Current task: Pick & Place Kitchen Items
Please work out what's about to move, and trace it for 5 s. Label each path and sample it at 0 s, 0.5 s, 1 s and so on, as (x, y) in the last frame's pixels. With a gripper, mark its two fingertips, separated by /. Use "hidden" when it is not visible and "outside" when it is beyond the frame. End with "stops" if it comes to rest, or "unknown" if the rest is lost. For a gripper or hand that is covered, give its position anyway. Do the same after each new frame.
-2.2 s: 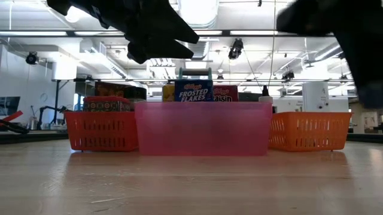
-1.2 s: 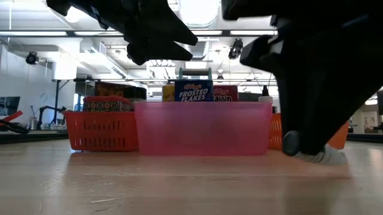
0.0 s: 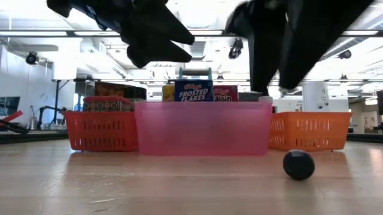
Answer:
white marker with black cap: (299, 165) (299, 165) (299, 165) (299, 165) (299, 165) (299, 165) hidden (298, 165) (297, 165) (291, 160) (265, 142)
robot's left gripper: (191, 46)/(195, 27) (193, 40)/(197, 13) (241, 70)/(273, 54) (250, 53)/(289, 29) (254, 87)/(299, 63) (245, 170)/(288, 180) (246, 168)/(306, 178) (250, 160)/(305, 163) (257, 161)/(313, 163) (253, 169)/(300, 172) (256, 171)/(283, 174)
robot's right gripper: (284, 90)/(259, 93) outside/(283, 4) outside outside outside stops

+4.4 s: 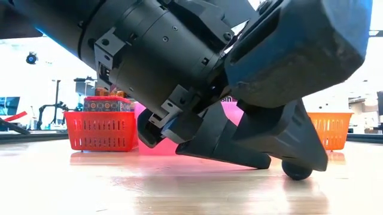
white marker with black cap: (297, 164) (270, 145) (243, 127) (221, 112) hidden hidden hidden hidden hidden hidden (285, 73)
robot's left gripper: (253, 167)/(304, 171) (256, 170)/(287, 173) (240, 152)/(255, 155) (200, 83)/(209, 81) (191, 2)/outside outside outside outside outside outside (207, 3)/outside
robot's right gripper: outside outside outside (293, 8)/(292, 9) outside outside outside outside outside outside (282, 51)/(280, 52)

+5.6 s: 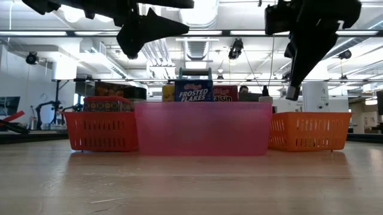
robot's left gripper: (190, 17)/outside (189, 17)/outside (189, 18)/outside (189, 19)/outside (189, 19)/outside (188, 21)/outside outside (94, 1)/outside (89, 36)/(80, 29) (85, 60)/(76, 56) (85, 61)/(76, 58)
robot's right gripper: (293, 86)/(292, 87) (288, 99)/(288, 100) (289, 125)/(287, 125) (290, 133)/(289, 132) (287, 132)/(284, 130) (286, 109)/(282, 109) (307, 31)/(300, 38) outside outside outside outside

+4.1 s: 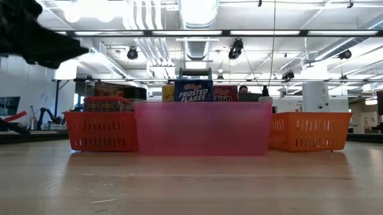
robot's left gripper: (88, 42)/(79, 35) (85, 60)/(76, 57) stops

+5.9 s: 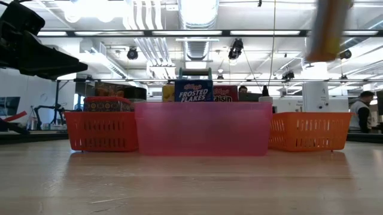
yellow squeeze bottle: (329, 23) (292, 45) (298, 69) (295, 85) (290, 101) (290, 112) (290, 115) (287, 115) stops
robot's right gripper: outside (305, 14)/(303, 15) (308, 39)/(306, 40) (303, 53)/(301, 54) (302, 73)/(301, 74) (296, 80)/(295, 81) (295, 86)/(292, 88) (303, 69)/(296, 75) outside/(297, 6) (294, 22)/(294, 23) (295, 33)/(295, 33)

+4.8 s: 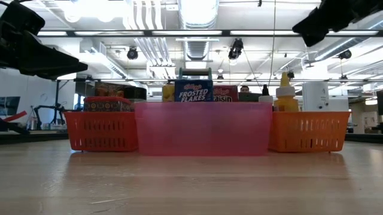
robot's left gripper: (85, 61)/(76, 58) (85, 61)/(76, 58) (85, 61)/(76, 58) (85, 61)/(76, 58) (87, 59)/(80, 55) (92, 41)/(77, 34) (93, 47)/(77, 42) (94, 46)/(78, 40) stops
robot's right gripper: (294, 29)/(294, 29) (305, 29)/(305, 29) (306, 36)/(306, 36) (297, 57)/(297, 57) (297, 65)/(297, 65) stops

